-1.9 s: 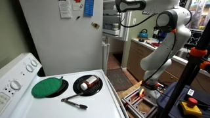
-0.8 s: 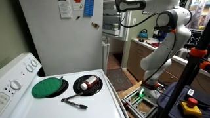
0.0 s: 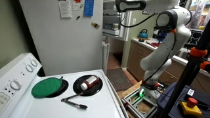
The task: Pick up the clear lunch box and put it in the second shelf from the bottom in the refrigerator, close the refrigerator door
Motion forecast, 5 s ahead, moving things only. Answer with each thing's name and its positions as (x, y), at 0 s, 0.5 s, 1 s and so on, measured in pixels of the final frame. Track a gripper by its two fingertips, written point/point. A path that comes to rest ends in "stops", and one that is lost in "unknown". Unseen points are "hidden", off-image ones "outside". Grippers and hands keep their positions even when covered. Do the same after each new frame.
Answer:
gripper: (117, 11)/(116, 3) (116, 11)/(115, 3) (117, 11)/(115, 3) (123, 15)/(119, 9) (127, 19)/(121, 14) (133, 20)/(126, 17) (133, 20)/(126, 17) (134, 20)/(128, 19) (133, 20)/(128, 18) (131, 18)/(127, 17) (131, 18)/(128, 17)

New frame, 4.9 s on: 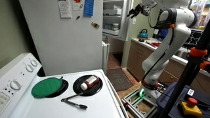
white freezer door: (115, 19) (115, 19) (115, 19) (114, 19) (112, 20) (110, 20) (109, 20) (108, 20) (107, 20) (106, 21) (105, 21)
gripper: (131, 18)/(127, 17) (132, 17)/(128, 16) (132, 17)/(128, 16) (129, 20)/(127, 18) (126, 19)/(124, 16) (128, 13)/(126, 9) (128, 12)/(126, 7) (123, 10)/(122, 6) (118, 10)/(118, 6) (114, 10)/(116, 6) (116, 11)/(118, 7)

